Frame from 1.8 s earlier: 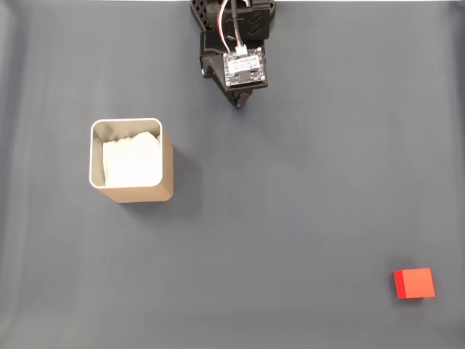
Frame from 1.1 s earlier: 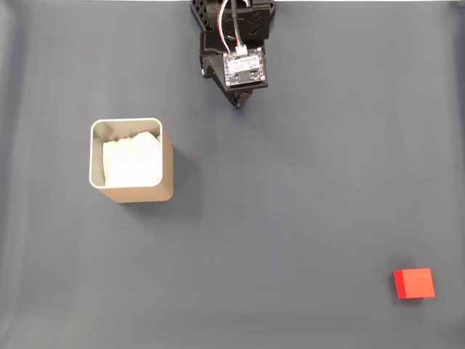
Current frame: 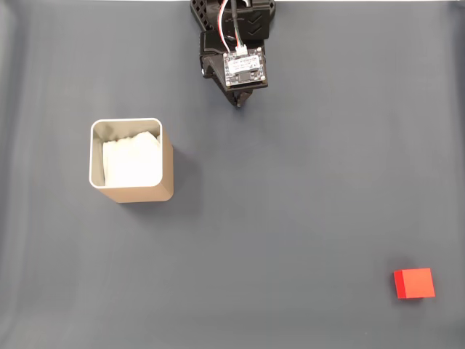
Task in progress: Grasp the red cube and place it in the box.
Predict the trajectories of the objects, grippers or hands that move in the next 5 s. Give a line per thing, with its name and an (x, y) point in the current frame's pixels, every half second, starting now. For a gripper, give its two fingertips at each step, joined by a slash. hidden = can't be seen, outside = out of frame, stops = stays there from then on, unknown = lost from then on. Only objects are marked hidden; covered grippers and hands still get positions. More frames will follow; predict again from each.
black robot gripper: (237, 106)/(240, 107) (237, 106)/(240, 107) (237, 106)/(240, 107) (237, 106)/(240, 107) (237, 106)/(240, 107) (236, 106)/(239, 107) (228, 128)/(232, 129) (248, 152)/(253, 152) (275, 175)/(281, 174) (336, 179)/(343, 177) (352, 189)/(364, 186)

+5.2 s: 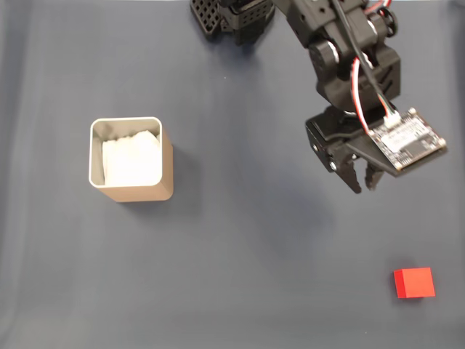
black robot gripper: (359, 193)/(372, 190) (365, 212)/(389, 206) (366, 226)/(401, 217) (366, 250)/(405, 238) (365, 275)/(405, 262) (373, 288)/(413, 273) (381, 286)/(420, 270) (391, 284)/(427, 267) (395, 286)/(428, 268) (393, 285)/(423, 270) (391, 283)/(419, 272)

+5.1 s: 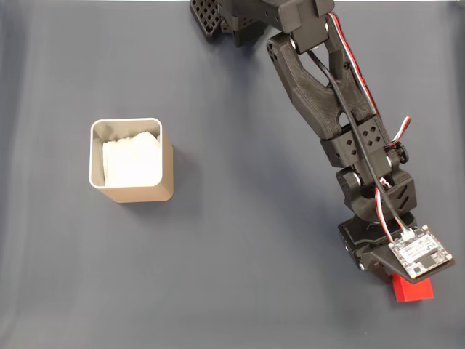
red cube: (413, 286) (410, 291) (410, 291) (410, 291) (410, 291) (409, 292) (403, 297) (400, 293) (405, 270) (396, 229) (337, 220)
black robot gripper: (391, 283)/(418, 272) (387, 282)/(418, 273) (379, 283)/(424, 269) (378, 282)/(425, 265) (379, 286)/(433, 275) (382, 297)/(435, 286) (383, 298)/(424, 292) (381, 292)/(418, 286) (383, 272)/(422, 262) (373, 230)/(413, 220) (315, 218)/(357, 215)

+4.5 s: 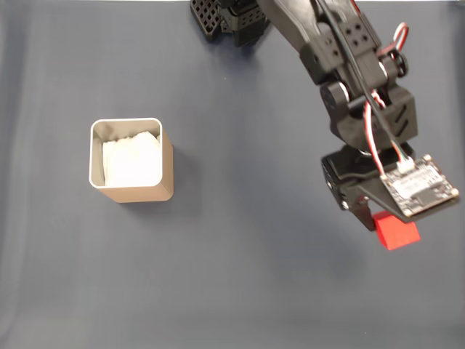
red cube: (396, 229) (337, 220) (278, 211) (220, 201) (165, 189) (131, 168) (120, 145) (117, 138) (114, 140) (111, 143) (114, 145)
black robot gripper: (373, 230)/(413, 220) (315, 218)/(357, 215) (259, 206)/(302, 210) (203, 195)/(245, 206) (151, 178)/(191, 197) (122, 153)/(156, 179) (114, 130)/(145, 158) (112, 125)/(142, 153) (109, 126)/(138, 155) (106, 130)/(136, 159) (106, 131)/(138, 161)

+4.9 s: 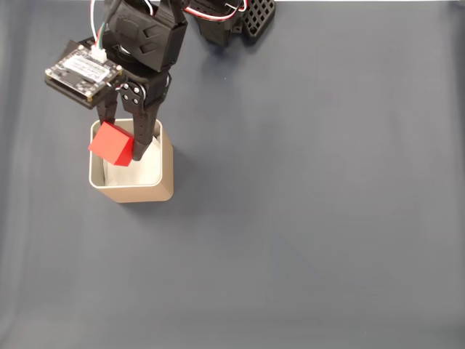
red cube: (111, 144) (124, 151) (137, 157) (145, 161) stops
black robot gripper: (106, 130)/(137, 160) (104, 133)/(145, 165) (102, 136)/(154, 171) (99, 138)/(162, 174) (95, 140)/(160, 176) (96, 137)/(140, 168) (116, 147)/(121, 151) (171, 156)/(176, 158) (221, 148)/(227, 148) (221, 135)/(226, 136) (222, 123)/(226, 125)

